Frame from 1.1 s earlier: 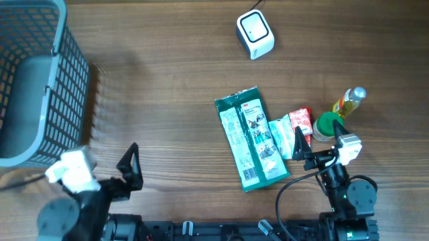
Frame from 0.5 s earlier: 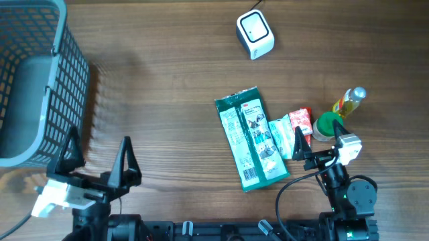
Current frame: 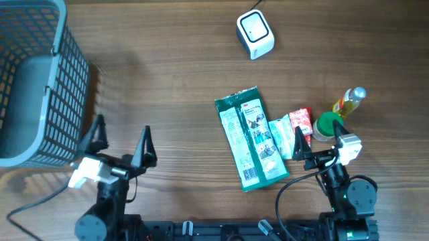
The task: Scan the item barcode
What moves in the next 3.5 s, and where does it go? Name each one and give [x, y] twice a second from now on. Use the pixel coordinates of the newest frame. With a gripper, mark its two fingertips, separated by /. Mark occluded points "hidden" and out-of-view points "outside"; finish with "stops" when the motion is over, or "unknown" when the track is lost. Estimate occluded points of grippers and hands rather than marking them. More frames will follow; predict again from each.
robot's left gripper: [102, 115]/[142, 124] [123, 124]/[156, 126] [124, 127]/[158, 130] stops

